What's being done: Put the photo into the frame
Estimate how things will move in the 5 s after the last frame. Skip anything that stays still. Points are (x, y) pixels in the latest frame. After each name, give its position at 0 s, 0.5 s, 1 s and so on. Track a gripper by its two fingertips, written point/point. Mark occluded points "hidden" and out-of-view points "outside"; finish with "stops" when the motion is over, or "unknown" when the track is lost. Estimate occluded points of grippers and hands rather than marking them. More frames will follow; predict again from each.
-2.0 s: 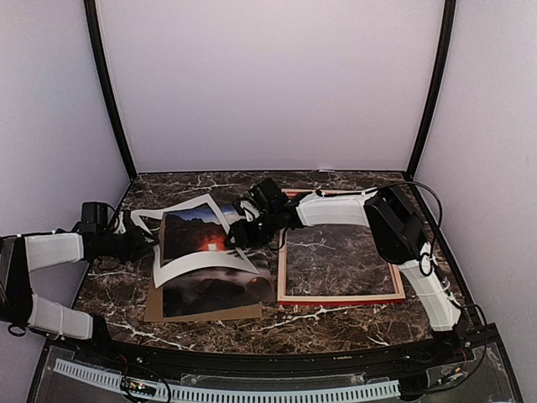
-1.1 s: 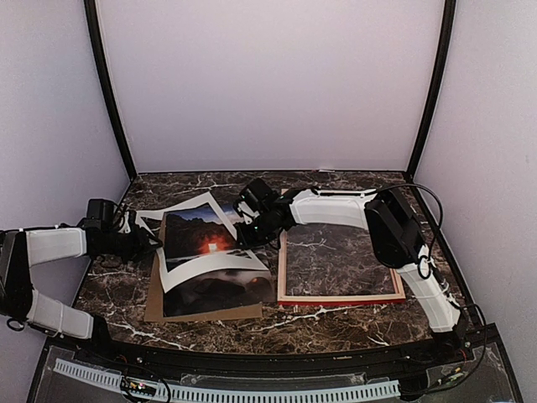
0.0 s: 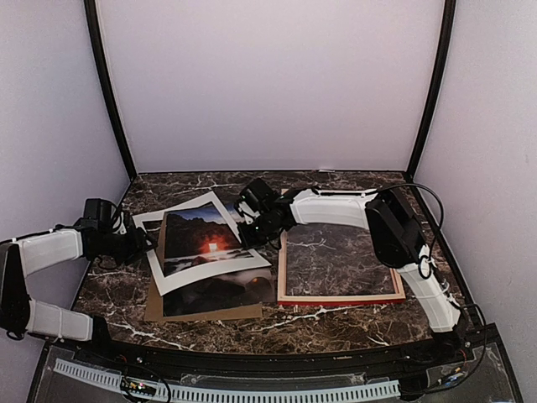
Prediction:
white mat border: (197, 241) (200, 245) (201, 246) (201, 245) (201, 244) (201, 242) (201, 241) (199, 244) (196, 235) (215, 214) (253, 192)
robot's left gripper: (147, 253)/(157, 244) (141, 253)/(156, 240) (143, 266)/(159, 252) (151, 264)/(166, 248) (157, 261)/(168, 244) (156, 249)/(165, 232) (157, 245)/(162, 235) (156, 244)/(157, 242) (152, 241)/(152, 240) (152, 200)/(153, 200) (174, 148)/(174, 147)
robot's right gripper: (244, 246)/(244, 246) (246, 245)/(247, 244) (249, 239)/(250, 239) (249, 238)/(249, 238) (248, 239)/(249, 239) (249, 241)/(250, 241) (249, 241)/(250, 241) (249, 241)/(250, 241) (242, 241)/(255, 240) (259, 217)/(275, 216) (340, 198)/(357, 199)

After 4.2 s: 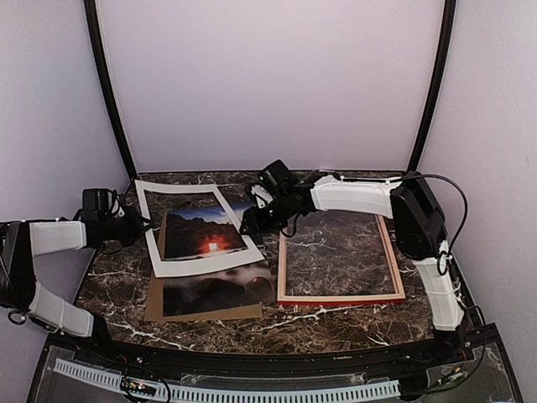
white mat border: (195, 226) (233, 203) (271, 181) (300, 192) (313, 234) (324, 239) (330, 242) (328, 244) (321, 244) stops
red wooden picture frame: (336, 245) (336, 245) (336, 245) (336, 245) (336, 246) (336, 247) (336, 247) (332, 247) (325, 247) stops
robot's left gripper: (153, 224)/(153, 223) (154, 170)/(154, 170) (214, 132)/(214, 132) (274, 159)/(275, 158) (279, 221)/(279, 221) (288, 229)/(288, 229) (293, 239)/(295, 236) (291, 246)/(296, 239) (288, 247)/(296, 240) (293, 238)/(302, 232) (289, 246)/(300, 239)
robot's right gripper: (242, 232)/(257, 230) (300, 202)/(316, 202) (379, 196)/(396, 200) (399, 183)/(416, 188) (394, 193)/(410, 198) (389, 211)/(405, 216) (379, 232)/(395, 237) (379, 237)/(390, 240) (373, 241)/(379, 242) (369, 241)/(377, 242) (365, 237)/(378, 240)

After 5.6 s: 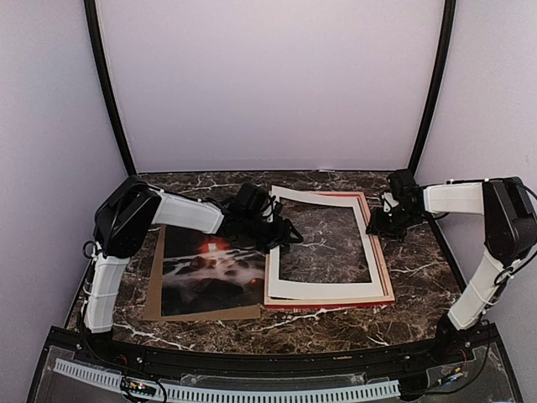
robot's left gripper: (289, 248)/(302, 241) (290, 247)/(305, 239) (290, 247)/(306, 239) (290, 247)/(306, 239) (289, 248)/(306, 239) (283, 248)/(301, 241) (271, 244)/(291, 239) (245, 229)/(269, 228) (187, 228)/(213, 219) (172, 235)/(194, 222) (162, 236)/(184, 222)
robot's right gripper: (366, 231)/(380, 235) (367, 231)/(382, 234) (362, 237)/(380, 239) (363, 242)/(379, 243) (365, 242)/(379, 243) (366, 242)/(379, 243) (365, 242)/(379, 243) (364, 241)/(381, 242) (354, 216)/(376, 217) (268, 224)/(290, 221) (234, 252)/(254, 246)

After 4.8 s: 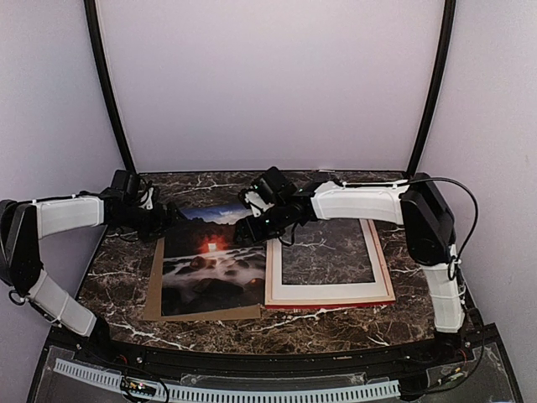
white mat border: (325, 246) (327, 246) (344, 244) stops
sunset landscape photo: (214, 258) (214, 258) (214, 258) (214, 258) (216, 258) (216, 259) (216, 259) (216, 259) (222, 251) (246, 200) (253, 197)
red wooden picture frame: (325, 248) (327, 248) (343, 244) stops
robot's left gripper: (165, 234)/(187, 221) (159, 237)/(182, 223) (159, 247)/(180, 234) (161, 261)/(177, 251) (164, 261)/(177, 251) (165, 261)/(177, 252) (166, 261)/(178, 252) (166, 261)/(178, 252) (163, 251)/(178, 240) (187, 198)/(205, 185) (230, 177)/(249, 165)
robot's right gripper: (235, 242)/(256, 236) (241, 257)/(261, 251) (257, 251)/(277, 246) (250, 250)/(267, 249) (255, 247)/(267, 250) (257, 250)/(266, 253) (257, 250)/(264, 252) (258, 247)/(263, 249) (260, 239)/(261, 239) (274, 175)/(275, 175) (265, 183)/(266, 183)

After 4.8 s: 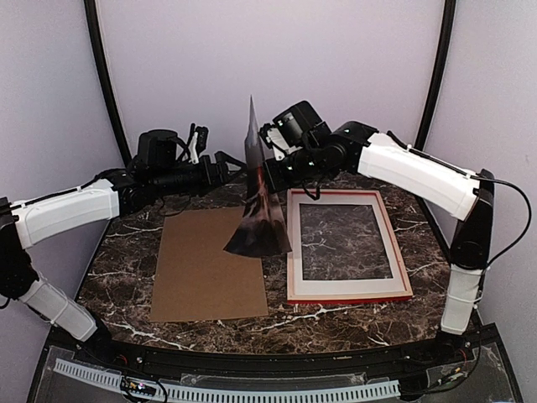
white mat border: (344, 243) (344, 243) (344, 243) (344, 243) (344, 243) (344, 243) (344, 243) (344, 243) (331, 244) (320, 245) (307, 251)
sunset landscape photo: (258, 193) (240, 204) (231, 207) (228, 209) (230, 195) (231, 180) (236, 167) (262, 161) (260, 163) (261, 166) (274, 175)
red wooden picture frame: (343, 244) (343, 244) (343, 244) (343, 244) (343, 244) (343, 244) (343, 244) (343, 244) (331, 246) (319, 247) (307, 253)
brown backing board: (210, 264) (210, 264) (210, 264) (210, 264) (210, 264) (210, 264) (210, 264) (210, 264) (208, 264) (206, 264) (196, 267)
robot's left gripper: (226, 178)/(245, 167) (234, 172)/(253, 160) (233, 175)/(252, 166) (238, 178)/(248, 174) (242, 176)/(244, 176) (234, 167)/(235, 167) (233, 133)/(233, 133) (243, 120)/(244, 120) (243, 123)/(243, 123) (246, 120)/(247, 120) (259, 131)/(259, 130)
robot's right gripper: (267, 181)/(268, 181) (254, 196)/(255, 196) (245, 198)/(246, 198) (243, 203)/(244, 203) (235, 205)/(243, 202) (256, 195)/(281, 192) (371, 205)/(394, 211) (385, 236)/(400, 239) (385, 238)/(390, 239) (367, 241)/(372, 241) (351, 244)/(362, 246)

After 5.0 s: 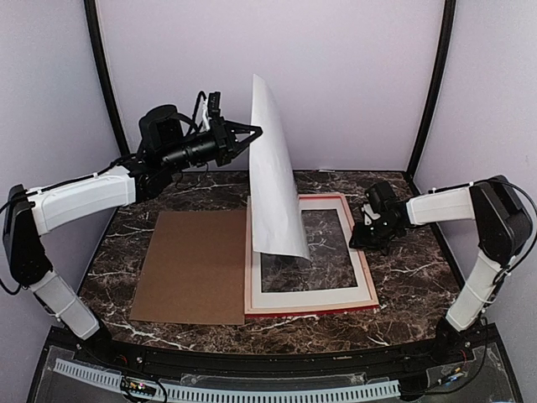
sunset landscape photo: (275, 175) (303, 193) (328, 207) (324, 239) (313, 248) (308, 249) stops
robot's left gripper: (261, 133)/(261, 132) (297, 151)/(297, 150) (296, 162)/(296, 161) (283, 214)/(283, 214) (269, 222)/(269, 222) (263, 224)/(264, 224) (260, 226)/(261, 225) (261, 224)/(261, 224) (261, 224)/(262, 223) (263, 227)/(265, 224) (258, 232)/(269, 222)
robot's right gripper: (351, 244)/(363, 246) (380, 219)/(396, 224) (387, 218)/(403, 224) (387, 221)/(403, 226) (385, 226)/(401, 231) (383, 225)/(400, 231) (382, 227)/(400, 232) (380, 228)/(398, 234) (377, 230)/(395, 235) stops

